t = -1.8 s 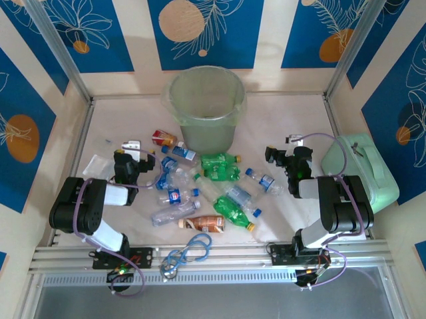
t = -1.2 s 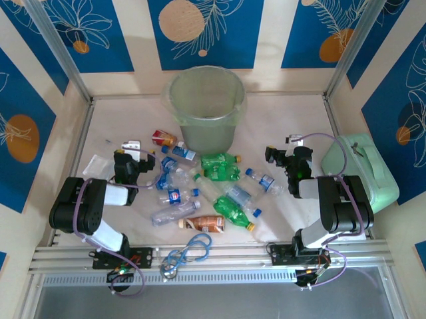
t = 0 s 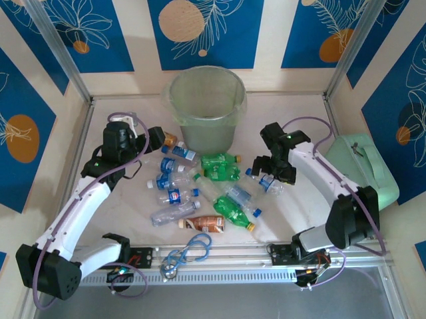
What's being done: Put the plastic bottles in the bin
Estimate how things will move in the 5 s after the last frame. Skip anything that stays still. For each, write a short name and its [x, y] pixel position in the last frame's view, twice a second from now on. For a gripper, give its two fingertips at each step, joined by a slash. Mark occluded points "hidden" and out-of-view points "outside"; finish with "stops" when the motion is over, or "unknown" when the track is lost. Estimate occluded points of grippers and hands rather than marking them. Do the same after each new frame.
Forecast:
clear water bottle with blue label and blue cap: [266, 182] [266, 182] [267, 182] [268, 183] [270, 184] [271, 185] [273, 185] [274, 158] [256, 128] [235, 104] [227, 104]
robot's left gripper: [140, 138]/[160, 132] [150, 140]/[169, 134] [152, 140]/[170, 134] [154, 141]/[172, 134] [155, 141]/[173, 134] [156, 141]/[174, 134] [157, 141]/[174, 134] [159, 133]/[176, 126] [210, 122]/[217, 122] [222, 121]/[221, 122] [227, 122]/[224, 122]
robot's right gripper: [260, 176]/[284, 181] [257, 177]/[281, 181] [267, 175]/[290, 181] [257, 176]/[280, 179] [264, 175]/[287, 179] [262, 178]/[280, 182] [267, 179]/[280, 182] [271, 152]/[284, 156] [249, 101]/[256, 110] [238, 84]/[240, 93] [229, 85]/[230, 94]

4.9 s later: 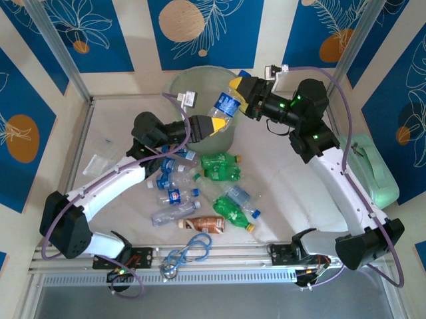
clear water bottle with blue label and blue cap: [228, 104] [226, 106] [227, 106] [210, 80] [206, 88] hidden hidden hidden hidden hidden hidden
clear bottle with white label: [250, 186] [250, 186] [250, 186] [250, 186] [250, 186] [250, 186] [250, 186] [250, 187] [255, 181] [259, 176] [262, 175]
robot's left gripper: [227, 122]/[225, 122] [227, 121]/[224, 121] [226, 121]/[226, 122] [194, 84]/[206, 83] [194, 100]/[209, 101] [192, 98]/[211, 100] [180, 107]/[197, 108] [181, 123]/[196, 121] stops
robot's right gripper: [230, 84]/[231, 93] [228, 86]/[229, 95] [247, 74]/[255, 93] [269, 125]/[284, 145] [266, 152]/[284, 171] [247, 163]/[267, 175] [245, 176]/[267, 184] [244, 187]/[267, 191] [258, 186]/[279, 193] [255, 171]/[279, 175] [250, 171]/[274, 172]

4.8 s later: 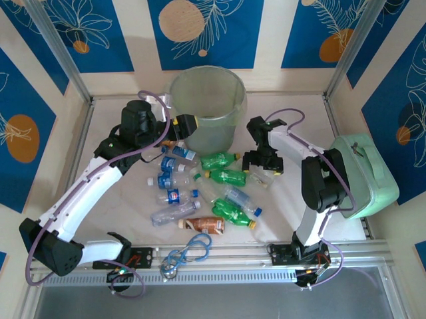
clear bottle with white label: [260, 175] [266, 174] [268, 174] [268, 173] [268, 177] [273, 161] [259, 114] [239, 98] [234, 98] [229, 96] [220, 89]
robot's left gripper: [182, 122]/[196, 121] [182, 122]/[197, 121] [183, 121]/[197, 120] [182, 121]/[196, 119] [182, 121]/[196, 119] [184, 121]/[198, 119] [207, 113]/[212, 110] [227, 117]/[225, 112] [228, 115]/[226, 113] [224, 116]/[225, 115] [202, 77]/[213, 80]
robot's right gripper: [250, 172]/[274, 173] [256, 170]/[279, 172] [260, 169]/[284, 171] [257, 170]/[279, 170] [261, 173]/[276, 174] [266, 154]/[279, 159] [255, 98]/[262, 107] [232, 83]/[235, 92] [225, 84]/[227, 93] [235, 82]/[241, 98] [263, 105]/[275, 123]

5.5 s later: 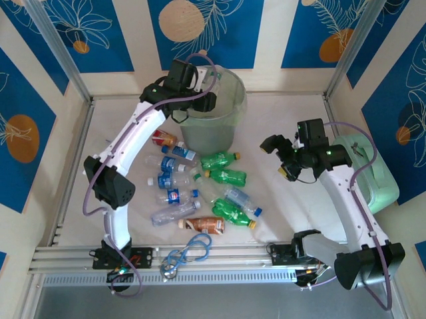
bottle with red and orange label: [166, 140] [166, 140] [166, 140] [166, 140] [166, 140] [166, 140] [166, 140] [166, 139] [158, 123] [157, 106] [164, 99]
robot's left gripper: [199, 98]/[211, 101] [193, 99]/[212, 103] [153, 89]/[177, 88] [127, 143]/[143, 129] [145, 140]/[156, 125] [154, 147]/[165, 132] [156, 144]/[165, 131] [157, 143]/[164, 133] [142, 125]/[150, 115] [151, 103]/[156, 93] [161, 96]/[160, 86]
robot's right gripper: [265, 150]/[280, 169] [264, 150]/[280, 169] [265, 151]/[283, 169] [265, 157]/[285, 174] [254, 154]/[272, 169] [251, 155]/[269, 169] [248, 155]/[266, 169] [247, 156]/[263, 168] [228, 142]/[246, 150] [198, 116]/[209, 118] [181, 111]/[194, 114]

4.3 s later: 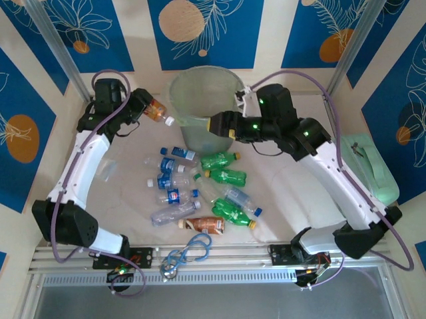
bottle with red and orange label: [154, 109] [161, 102] [169, 95] [175, 92] [201, 86] hidden hidden hidden hidden hidden hidden
robot's left gripper: [141, 108]/[149, 98] [159, 102]/[160, 92] [164, 92]/[162, 83] [167, 98]/[165, 82] [134, 119]/[149, 103] [141, 167]/[155, 151] [147, 176]/[158, 159] [145, 168]/[156, 152] [147, 170]/[158, 154] stops
robot's right gripper: [209, 126]/[223, 129] [185, 112]/[197, 115] [177, 112]/[187, 115] [179, 110]/[185, 111] [205, 94]/[211, 97] [206, 97]/[220, 104] [198, 108]/[214, 112] [196, 136]/[212, 137] stops

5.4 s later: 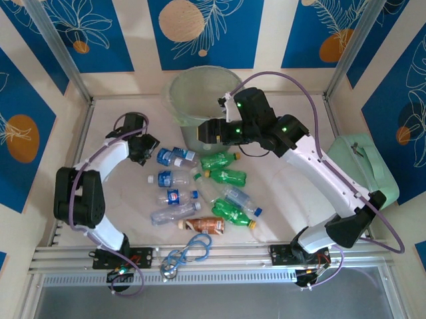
clear bottle with blue label and white cap: [161, 156] [165, 135] [169, 114] [173, 109] [176, 108] [180, 97] [198, 73] hidden hidden hidden hidden
robot's left gripper: [146, 158]/[155, 147] [144, 131]/[150, 120] [161, 106]/[158, 97] [172, 99]/[167, 92] [173, 99]/[168, 92] [163, 104]/[167, 92] [149, 127]/[162, 114] [146, 146]/[160, 133] [152, 158]/[165, 144] [159, 157]/[168, 145] [159, 157]/[167, 146]
robot's right gripper: [199, 134]/[214, 135] [195, 135]/[209, 135] [190, 132]/[201, 134] [185, 121]/[192, 126] [187, 124]/[190, 126] [192, 112]/[196, 114] [202, 89]/[208, 91] [201, 100]/[212, 103] [198, 102]/[211, 105] [207, 123]/[220, 124] [207, 137]/[220, 138]

